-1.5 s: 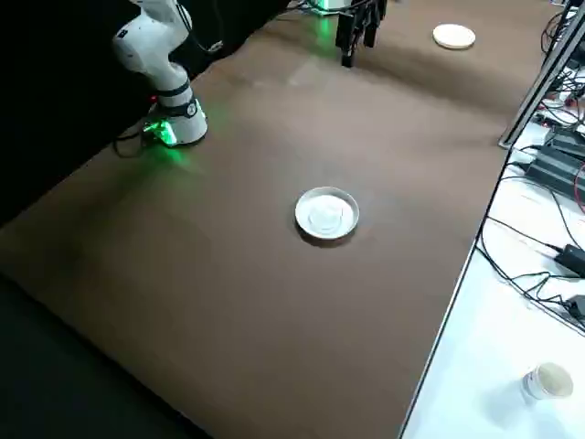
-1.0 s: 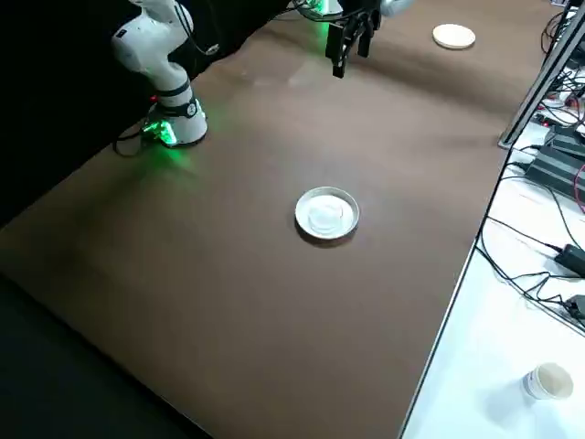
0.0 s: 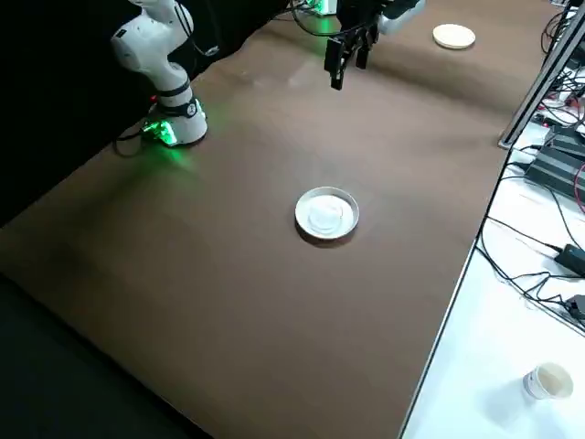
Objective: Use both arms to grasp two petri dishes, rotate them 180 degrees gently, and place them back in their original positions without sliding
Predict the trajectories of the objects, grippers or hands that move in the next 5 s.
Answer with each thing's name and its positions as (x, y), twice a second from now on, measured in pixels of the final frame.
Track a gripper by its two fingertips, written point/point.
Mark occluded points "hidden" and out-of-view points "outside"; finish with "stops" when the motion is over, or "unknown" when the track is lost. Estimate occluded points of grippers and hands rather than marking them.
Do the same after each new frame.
robot's left gripper: outside outside outside outside outside (448, 7)/(467, 12) (443, 18)/(462, 22) (442, 24)/(455, 27) (439, 29)/(450, 32) stops
robot's right gripper: (337, 88)/(359, 69) (338, 96)/(360, 77) (341, 94)/(363, 75) (341, 95)/(363, 75) (341, 97)/(362, 78) (342, 118)/(368, 101) (335, 146)/(369, 135) (336, 160)/(373, 157) (327, 170)/(362, 174) (320, 179)/(351, 189) (319, 183)/(347, 196)

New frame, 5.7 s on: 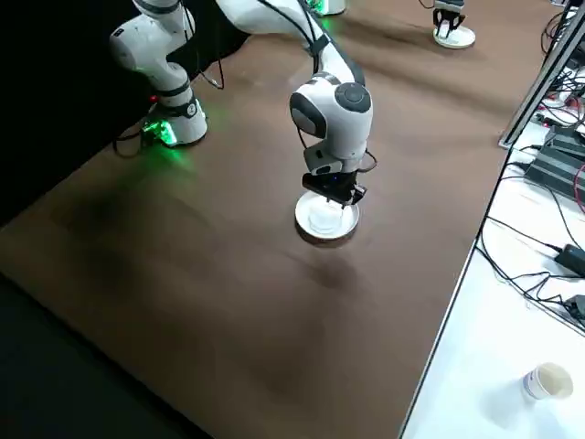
clear petri dish: (325, 216) (325, 216) (325, 216) (325, 217) (324, 217) (324, 217) (327, 211) (333, 202) (338, 195) (342, 191) (346, 186)
clear petri dish: (453, 36) (453, 36) (453, 36) (455, 34) (456, 30) (458, 24) (458, 23) (456, 25) (454, 27) (453, 30) (452, 33)
robot's left gripper: (438, 33)/(447, 35) (442, 34)/(445, 34) (444, 33)/(445, 34) (445, 32)/(446, 33) (450, 26)/(451, 26) (452, 20)/(453, 20) (451, 23)/(451, 23) (456, 27)/(456, 27) (467, 30)/(467, 30) (463, 37)/(462, 37) (461, 37)/(461, 37)
robot's right gripper: (329, 199)/(343, 205) (335, 213)/(344, 217) (333, 217)/(342, 221) (330, 220)/(341, 224) (332, 218)/(342, 222) (337, 220)/(338, 221) (340, 219)/(341, 220) (352, 202)/(353, 203) (352, 191)/(353, 191) (353, 186)/(354, 186) (360, 176)/(361, 176)

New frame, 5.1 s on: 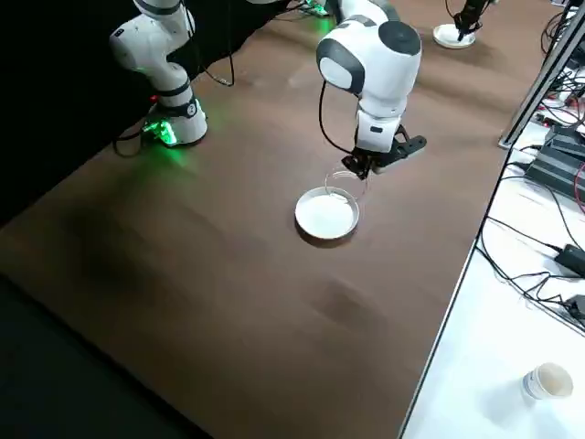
clear petri dish: (346, 186) (348, 181) (349, 177) (349, 177) (346, 186) (346, 195) (345, 203) (341, 208) (337, 212) (333, 217) (329, 220)
robot's left gripper: (461, 37)/(461, 37) (466, 39)/(457, 35) (474, 37)/(459, 28) (473, 26)/(464, 15) (475, 2)/outside outside outside outside outside outside outside
robot's right gripper: (361, 176)/(362, 176) (363, 171)/(364, 171) (355, 165)/(356, 165) (352, 161)/(353, 160) (340, 170)/(339, 169) (338, 176)/(338, 175) (332, 190)/(332, 190) (326, 198)/(326, 197) (323, 200)/(322, 199) (319, 205)/(318, 205) (321, 210)/(311, 202)

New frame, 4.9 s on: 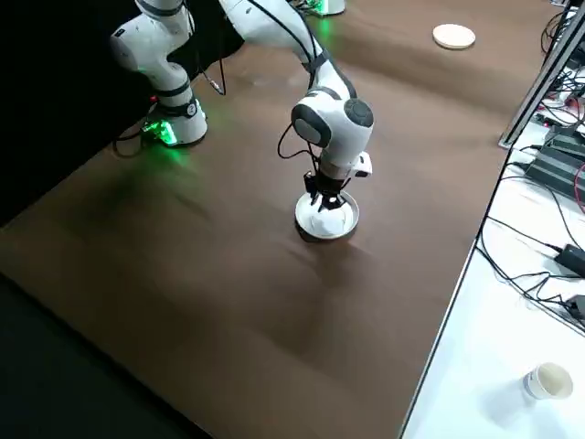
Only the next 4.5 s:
robot's right gripper: (320, 209)/(313, 203) (334, 206)/(315, 186) (362, 189)/(346, 163) (372, 172)/(373, 145) (366, 116)/(386, 96) (348, 77)/(375, 59) (334, 52)/(364, 36) (326, 40)/(356, 25) (324, 55)/(347, 36) (325, 67)/(344, 48)

